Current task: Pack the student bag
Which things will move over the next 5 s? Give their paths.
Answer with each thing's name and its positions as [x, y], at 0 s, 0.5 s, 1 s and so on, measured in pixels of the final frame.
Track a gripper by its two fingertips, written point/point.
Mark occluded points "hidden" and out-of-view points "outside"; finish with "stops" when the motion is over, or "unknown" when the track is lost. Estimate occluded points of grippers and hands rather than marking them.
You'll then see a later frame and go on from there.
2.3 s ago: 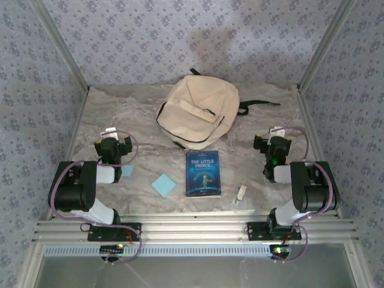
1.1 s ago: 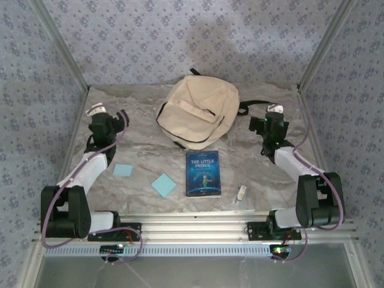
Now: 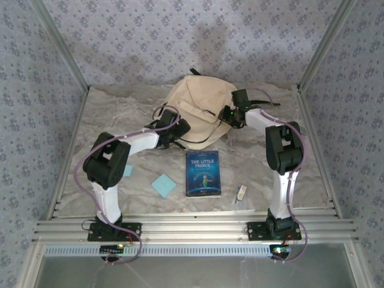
robot's left gripper: [172, 139]/[185, 127] [172, 138]/[186, 127] [171, 138]/[185, 126] [171, 138]/[184, 125] [164, 133]/[179, 124] [177, 148]/[189, 139] [190, 146]/[197, 140] [193, 142]/[195, 140] [191, 141]/[191, 141] [172, 142]/[172, 141] [169, 135]/[169, 135]
robot's right gripper: [221, 117]/[225, 119] [222, 118]/[223, 118] [202, 129]/[202, 129] [187, 136]/[192, 136] [205, 125]/[214, 128] [207, 129]/[217, 135] [207, 129]/[214, 134] [207, 129]/[214, 133] [210, 131]/[212, 132] [215, 129]/[215, 130] [219, 126]/[222, 128]

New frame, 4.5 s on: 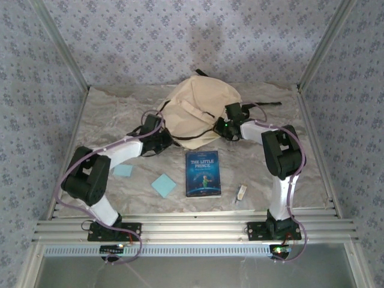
beige backpack: [200, 112] [202, 112] [212, 112] [214, 111] [215, 112] [203, 111] [194, 110] [193, 110] [193, 110] [195, 111] [196, 112]
robot's left gripper: [171, 141]/[171, 141] [170, 135]/[170, 135] [203, 132]/[204, 131] [206, 135]/[206, 134] [173, 125]/[173, 124] [173, 129]/[174, 129] [201, 131]/[202, 131] [208, 127]/[208, 127] [203, 129]/[203, 129] [173, 127]/[173, 127] [153, 135]/[165, 128]
robot's right gripper: [215, 129]/[215, 130] [219, 126]/[222, 128] [218, 131]/[229, 142] [215, 127]/[222, 139] [224, 130]/[225, 131] [225, 121]/[225, 122] [225, 111]/[236, 120] [212, 121]/[221, 133] [214, 127]/[215, 127] [218, 127]/[218, 128] [212, 125]/[225, 135]

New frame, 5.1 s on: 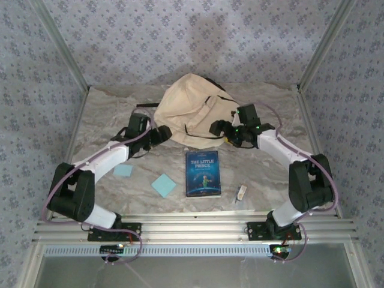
blue Little Prince book: [203, 173] [203, 173] [200, 174] [199, 173] [198, 169] [200, 144] [200, 131] [201, 128] [198, 119] [194, 109] [202, 107]
robot's left gripper: [157, 141]/[169, 133] [178, 165]/[187, 161] [181, 167]/[189, 162] [181, 167]/[186, 164] [176, 162]/[187, 155] [174, 131]/[182, 126] [194, 128]/[197, 124] [193, 122]/[194, 121] [182, 107]/[182, 106] [184, 105]/[185, 103] [186, 110]/[188, 101]
robot's right gripper: [211, 131]/[224, 139] [211, 166]/[224, 170] [209, 166]/[215, 168] [204, 165]/[210, 167] [204, 160]/[205, 160] [209, 133]/[210, 133] [211, 121]/[211, 122] [214, 116]/[226, 124] [199, 128]/[211, 140] [196, 114]/[202, 125] [210, 113]/[211, 114]

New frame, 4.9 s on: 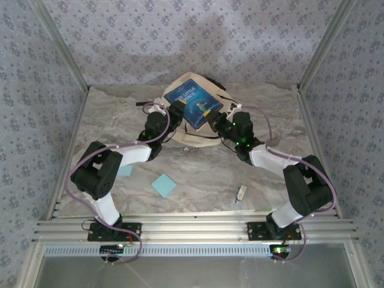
beige backpack: [197, 111] [197, 111] [197, 111] [197, 113] [197, 115] [197, 117] [199, 118] [197, 116] [191, 115] [188, 117] [188, 119]
blue Little Prince book: [193, 104] [239, 116] [274, 126] [269, 125] [264, 124] [253, 124] [228, 123] [209, 120] [197, 118] [193, 119] [192, 121]
robot's left gripper: [184, 106]/[185, 102] [196, 108]/[208, 99] [221, 113]/[237, 117] [221, 129]/[228, 132] [223, 124]/[223, 124] [216, 124]/[216, 124] [218, 112]/[219, 112] [220, 109]/[220, 109] [217, 109]/[217, 109] [215, 113]/[216, 113] [215, 113]/[216, 113]
robot's right gripper: [206, 113]/[206, 114] [256, 117]/[257, 119] [283, 134]/[285, 136] [281, 135]/[281, 137] [276, 134]/[277, 135] [263, 130]/[263, 131] [236, 130]/[237, 131] [216, 120]/[217, 121] [207, 116]/[208, 117] [204, 120]/[205, 121] [209, 119]/[210, 120]

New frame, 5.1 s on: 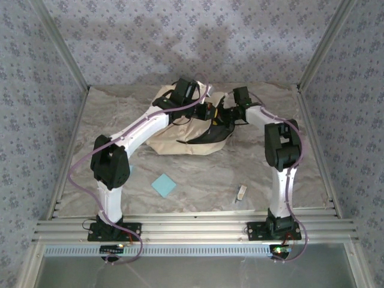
robot's left gripper: [216, 113]/[216, 113] [215, 113]/[216, 113] [211, 111]/[211, 111] [213, 111]/[213, 111] [196, 111]/[210, 109] [161, 132]/[174, 125] [159, 136]/[170, 128] [161, 131]/[172, 123] [159, 121]/[170, 113] [150, 127]/[160, 116] [167, 143]/[173, 131]
robot's right gripper: [205, 119]/[206, 120] [200, 120]/[205, 125] [216, 112]/[224, 117] [221, 120]/[230, 124] [201, 134]/[211, 134] [189, 144]/[196, 145] [191, 144]/[192, 144] [221, 137]/[222, 137] [205, 140]/[206, 140] [177, 134]/[177, 134] [175, 132]/[175, 132]

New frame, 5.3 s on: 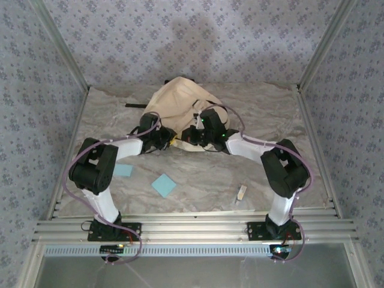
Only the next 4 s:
beige backpack: [185, 115] [186, 115] [186, 116] [192, 118] [193, 120] [188, 120] stops
robot's left gripper: [174, 138]/[176, 136] [174, 137]/[174, 137] [168, 139]/[168, 139] [168, 127]/[168, 127] [158, 130]/[167, 121] [156, 146]/[164, 133] [171, 134]/[172, 134] [169, 136]/[169, 135] [163, 133]/[164, 132]
robot's right gripper: [181, 137]/[181, 137] [213, 130]/[213, 130] [230, 127]/[230, 127] [212, 138]/[212, 139] [181, 130]/[181, 130] [174, 126]/[175, 126] [180, 136]/[180, 136] [220, 137]/[221, 137] [218, 127]/[219, 127]

